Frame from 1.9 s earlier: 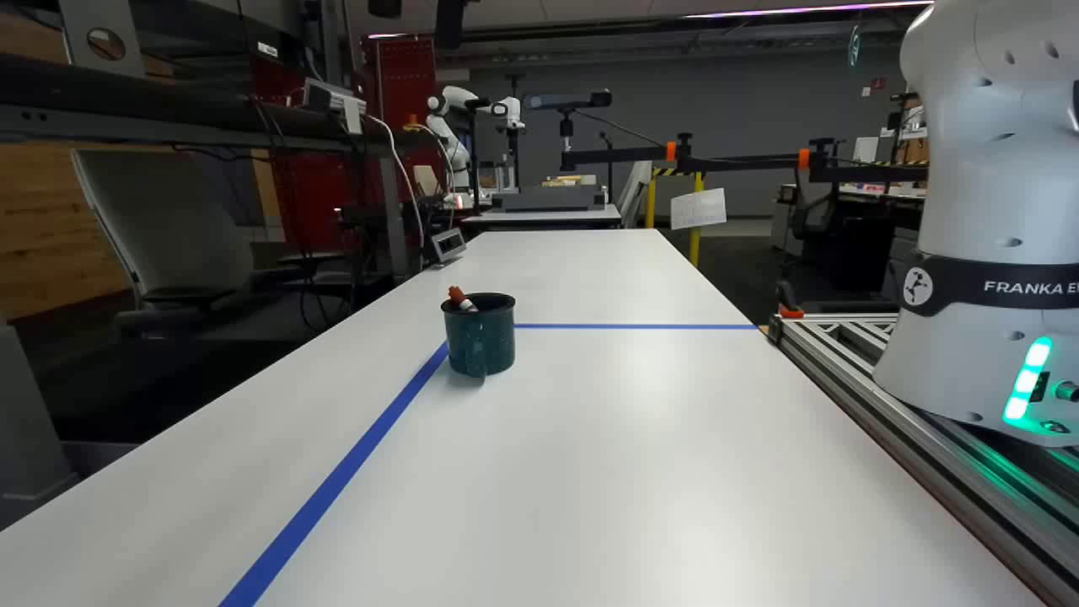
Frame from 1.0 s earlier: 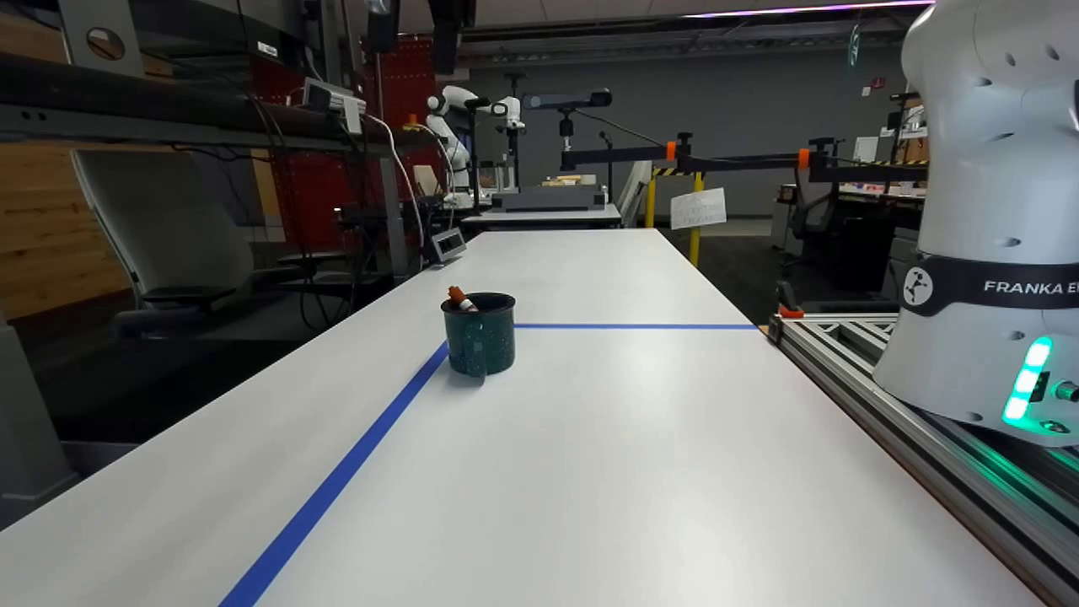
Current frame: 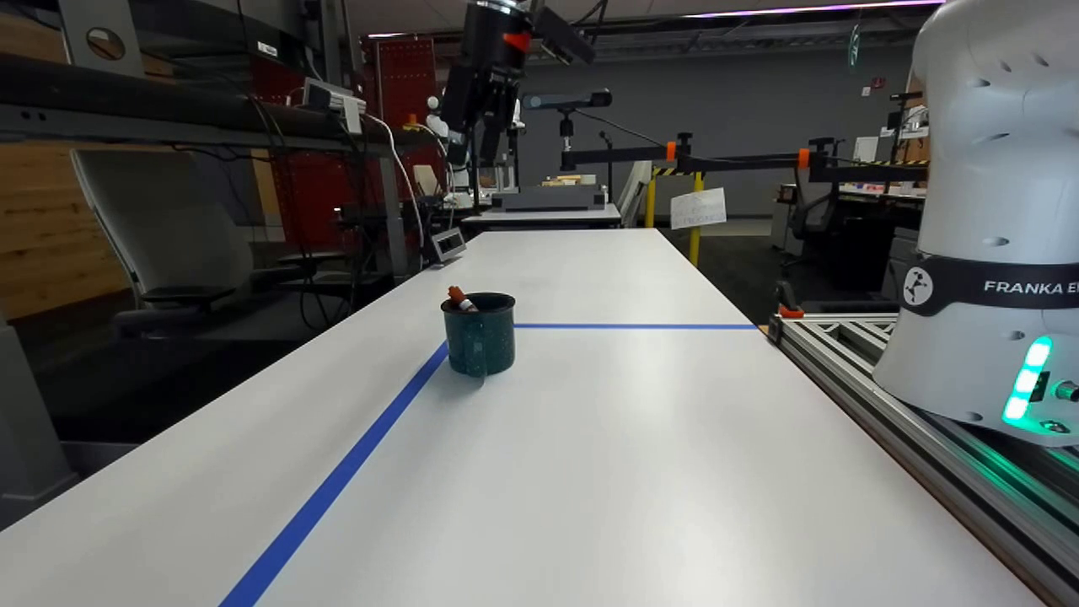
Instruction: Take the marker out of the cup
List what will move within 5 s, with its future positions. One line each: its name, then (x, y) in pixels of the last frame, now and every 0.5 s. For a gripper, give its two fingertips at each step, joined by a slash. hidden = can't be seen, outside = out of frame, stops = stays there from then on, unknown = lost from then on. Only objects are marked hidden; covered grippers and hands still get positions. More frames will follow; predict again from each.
gripper: (485, 159)/(457, 164) (483, 196)/(458, 208) (483, 200)/(459, 212) (491, 219)/(468, 232) (492, 246)/(467, 260) (476, 266)/(461, 273) (472, 277)/(460, 284) (471, 289)/(460, 296) stops

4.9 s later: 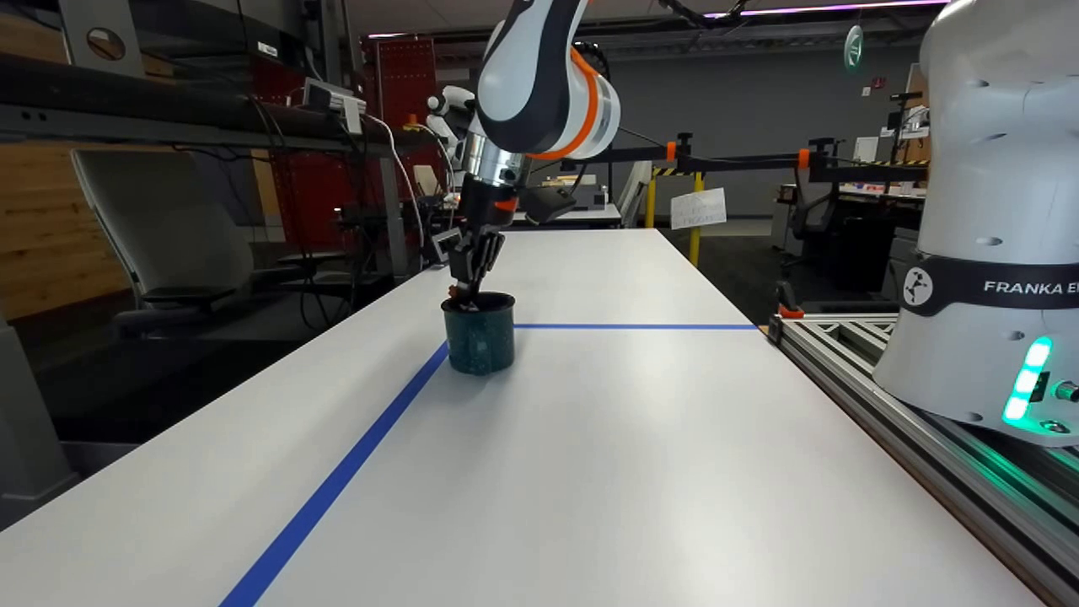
brown Expo marker: (477, 320) (476, 286) (474, 264) (502, 272) (533, 310) (545, 351) (554, 375) stops
gripper: (468, 299)/(463, 303) (465, 265)/(460, 269) (461, 235)/(457, 239) (485, 245)/(484, 248) (517, 290)/(520, 294) (526, 333)/(531, 339) (534, 365)/(541, 371) (538, 381)/(543, 386) (532, 373)/(533, 375) (520, 316)/(531, 337) (537, 286)/(540, 319)

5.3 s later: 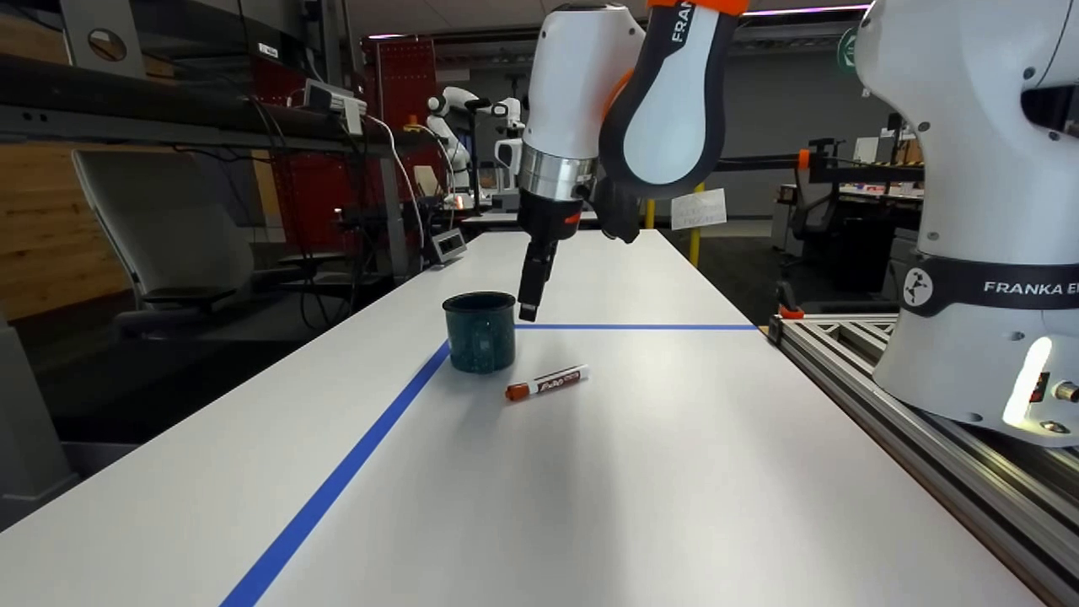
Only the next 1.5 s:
gripper: (537, 284)/(528, 320) (559, 273)/(544, 311) (581, 265)/(571, 296) (591, 273)/(585, 293)

